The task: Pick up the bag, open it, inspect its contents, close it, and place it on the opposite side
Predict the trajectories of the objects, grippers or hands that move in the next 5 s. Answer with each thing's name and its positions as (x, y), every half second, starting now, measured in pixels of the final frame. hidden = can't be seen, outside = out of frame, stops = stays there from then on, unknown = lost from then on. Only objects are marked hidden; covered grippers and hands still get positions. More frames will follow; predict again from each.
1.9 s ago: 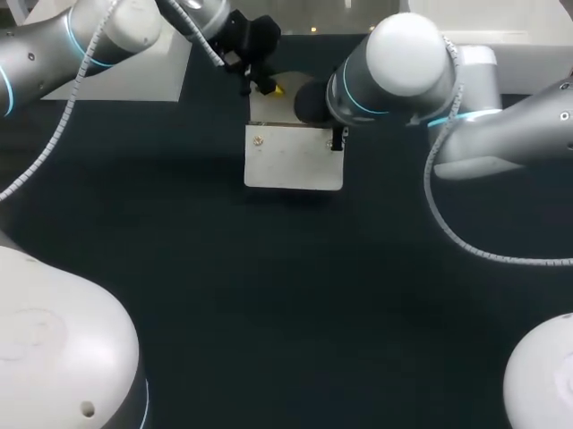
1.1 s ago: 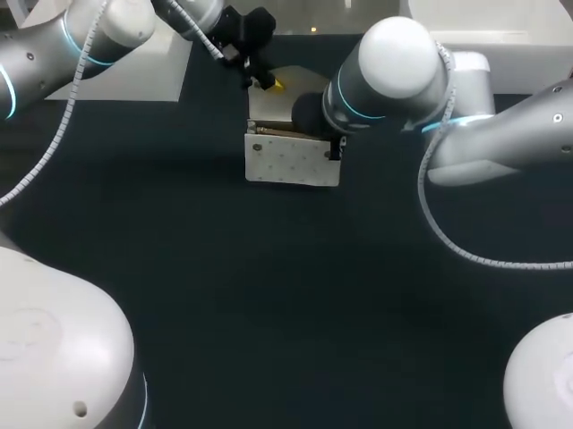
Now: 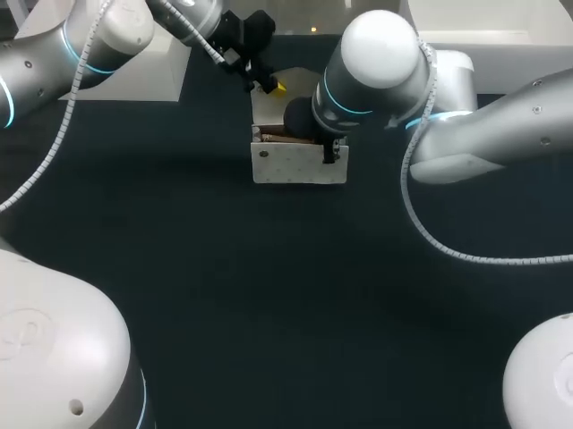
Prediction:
robot's right gripper: (318, 133) (320, 143) (320, 144) (319, 144) (319, 143) (318, 141) (318, 140) (318, 123) (318, 120) (321, 138) (321, 148)

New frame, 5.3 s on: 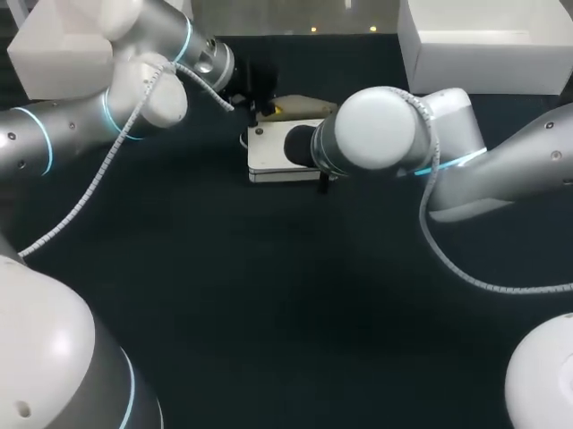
white flap handbag: (293, 143) (293, 144) (291, 145) (290, 146) (289, 148) (289, 148) (289, 148) (289, 149) stops
robot's left gripper: (277, 106) (275, 108) (273, 107) (276, 110) (277, 113) (277, 113) (276, 115) (276, 114) (274, 122) (273, 131) (272, 119)
robot's right gripper: (321, 154) (321, 154) (316, 163) (315, 169) (316, 167) (316, 162) stops

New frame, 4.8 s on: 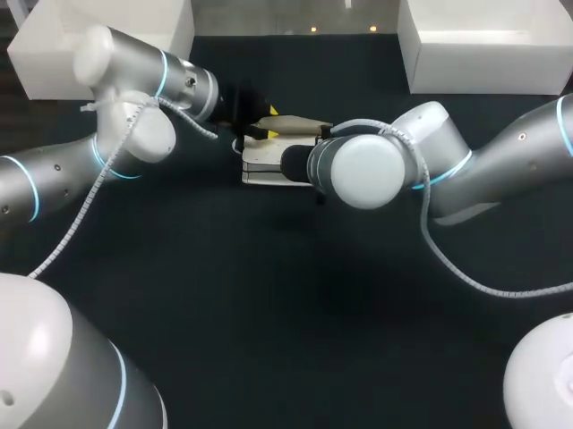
robot's left gripper: (273, 123) (274, 115) (273, 117) (273, 128) (270, 141) (272, 138) (272, 140) (273, 140) (268, 138) (275, 141) (273, 141)

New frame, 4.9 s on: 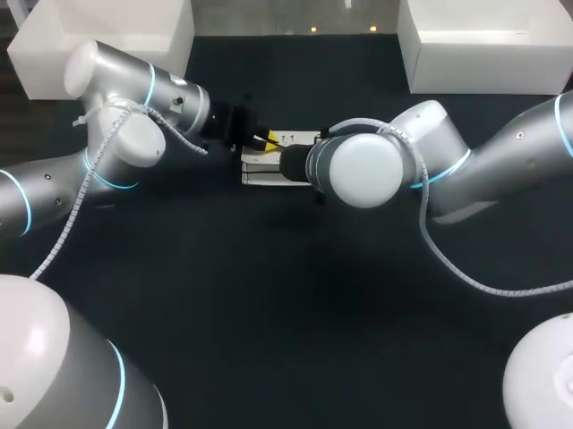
robot's left gripper: (272, 141) (274, 131) (263, 126) (249, 126) (236, 126) (232, 125) (233, 125) (234, 121) (227, 123) (226, 127) (225, 132)
robot's right gripper: (315, 161) (315, 161) (314, 162) (319, 147) (335, 126) (341, 116) (342, 115) (350, 102) (357, 106) (360, 110) (360, 114)

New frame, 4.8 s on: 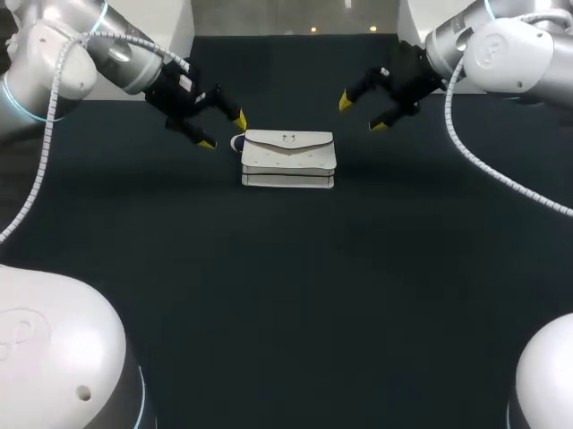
robot's left gripper: (225, 132) (224, 131) (234, 131) (236, 132) (239, 136) (243, 137) (245, 140) (245, 142) (246, 143) (242, 139) (225, 136)
robot's right gripper: (361, 115) (356, 115) (353, 120) (345, 133) (337, 138) (333, 139) (329, 141) (329, 145) (328, 146) (328, 146) (334, 144)

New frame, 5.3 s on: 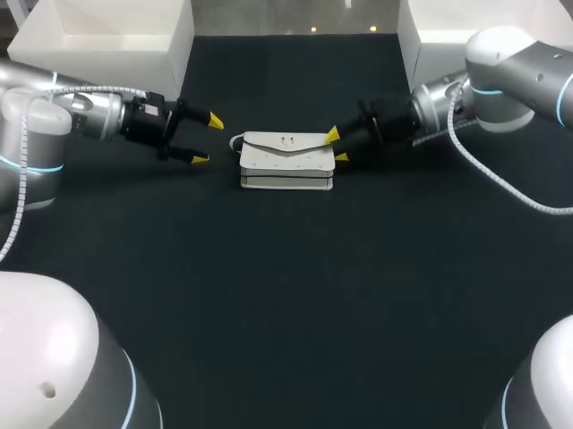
white flap handbag: (286, 160) (286, 161) (290, 160) (312, 160) (331, 161) (341, 162) (365, 160) (400, 154) (431, 146) (459, 134) (463, 131)
robot's left gripper: (209, 140) (194, 145) (190, 145) (177, 142) (158, 136) (155, 129) (135, 122) (122, 123) (115, 121) (111, 122) (111, 122)
robot's right gripper: (333, 150) (332, 159) (333, 158) (356, 155) (384, 156) (385, 155) (410, 153) (444, 149) (479, 138) (506, 124) (509, 123)

